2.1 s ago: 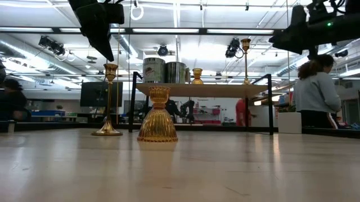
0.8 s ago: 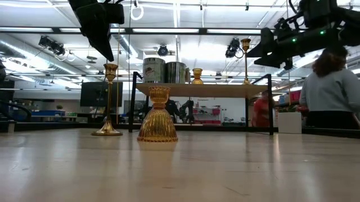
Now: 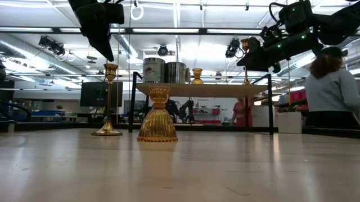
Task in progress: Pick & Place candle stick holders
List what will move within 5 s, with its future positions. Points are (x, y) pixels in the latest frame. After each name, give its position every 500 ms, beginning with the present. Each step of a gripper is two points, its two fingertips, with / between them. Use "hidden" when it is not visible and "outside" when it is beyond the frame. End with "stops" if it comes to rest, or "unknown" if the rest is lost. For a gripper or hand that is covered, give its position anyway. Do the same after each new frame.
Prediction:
tall brass candlestick holder: (246, 63) (247, 63) (247, 58) (246, 55) (242, 59) (236, 68) (235, 71) (236, 71) (238, 71) stops
robot's right gripper: (237, 64)/(243, 68) (239, 66)/(241, 67) (240, 66)/(240, 66) (241, 52)/(241, 52) (234, 58)/(235, 58) (227, 68)/(228, 68) (229, 75)/(229, 75) (230, 75)/(230, 76) (233, 75)/(234, 75) (234, 77)/(235, 77) (234, 79)/(240, 80)

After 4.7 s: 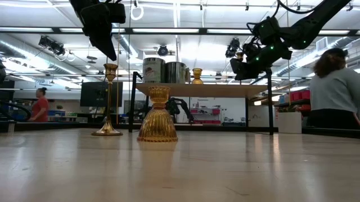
robot's left gripper: (116, 60)/(116, 58) (116, 60)/(116, 58) (116, 60)/(116, 58) (116, 60)/(116, 58) (116, 59)/(115, 57) (109, 61)/(108, 58) (106, 64)/(104, 56) (106, 64)/(102, 53) (108, 66)/(102, 55) (118, 75)/(113, 66) (115, 78)/(111, 70)
robot's right gripper: (235, 79)/(237, 80) (233, 78)/(240, 79) (235, 62)/(247, 63) (239, 56)/(250, 59) (238, 45)/(246, 51) (233, 38)/(239, 46) (232, 34)/(238, 42) stops

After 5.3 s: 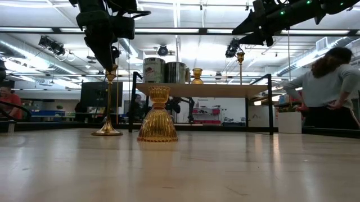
tall brass candlestick holder: (109, 100) (109, 100) (112, 94) (115, 88) (129, 65) (141, 46) (147, 39) (154, 34) (157, 31) stops
robot's left gripper: (114, 77)/(111, 71) (115, 76)/(113, 71) (115, 76)/(112, 71) (120, 63)/(118, 57) (135, 35)/(134, 28) (141, 23)/(140, 15) (143, 15)/(143, 8) (148, 11)/(148, 3) (151, 7)/outside stops
robot's right gripper: (232, 32)/(238, 42) (232, 32)/(238, 42) (232, 32)/(238, 42) (231, 28)/(237, 38) (225, 21)/(230, 33) (197, 3)/(200, 17) outside/(174, 13) (166, 7)/(168, 22) (151, 16)/(155, 29) (149, 21)/(152, 32) (149, 24)/(151, 29)

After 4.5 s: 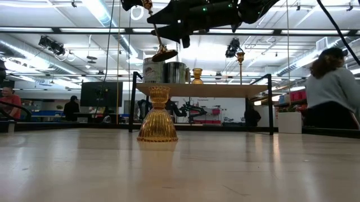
tall brass candlestick holder: (157, 31) (157, 31) (157, 31) (157, 31) (159, 29) (171, 26) (192, 28) (214, 32) (231, 51) (240, 57) (244, 61)
robot's right gripper: (149, 21)/(152, 32) (149, 24)/(151, 29) (150, 24)/(151, 27) (150, 25)/(151, 27) (150, 23)/(150, 24) (164, 19)/(164, 19) (183, 21)/(183, 21) (209, 30)/(209, 30) (227, 49)/(227, 49) (236, 59)/(237, 59) (239, 60)/(240, 60)

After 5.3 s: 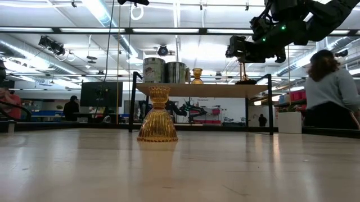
robot's right gripper: (240, 60)/(240, 61) (237, 60)/(243, 61) (233, 54)/(245, 56) (235, 46)/(247, 48) (239, 40)/(249, 42) (240, 62)/(243, 63) (242, 75)/(242, 75) (245, 82)/(245, 82) (247, 84)/(247, 84) (239, 75)/(239, 75) (244, 77)/(244, 77)

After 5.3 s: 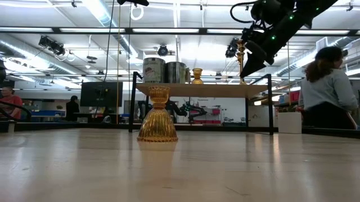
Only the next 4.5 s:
robot's left gripper: (149, 4)/outside (149, 5)/outside (148, 5)/outside (148, 5)/outside (148, 5)/outside (148, 5)/outside (148, 5)/outside (148, 5)/outside (148, 4)/outside outside
robot's right gripper: (240, 77)/(240, 77) (234, 85)/(234, 85) (238, 87)/(238, 87) (241, 87)/(241, 87) (244, 86)/(244, 86) (240, 87)/(240, 87) (243, 87)/(243, 87) (224, 70)/(224, 70) (212, 45)/(212, 45) (211, 43)/(212, 44)

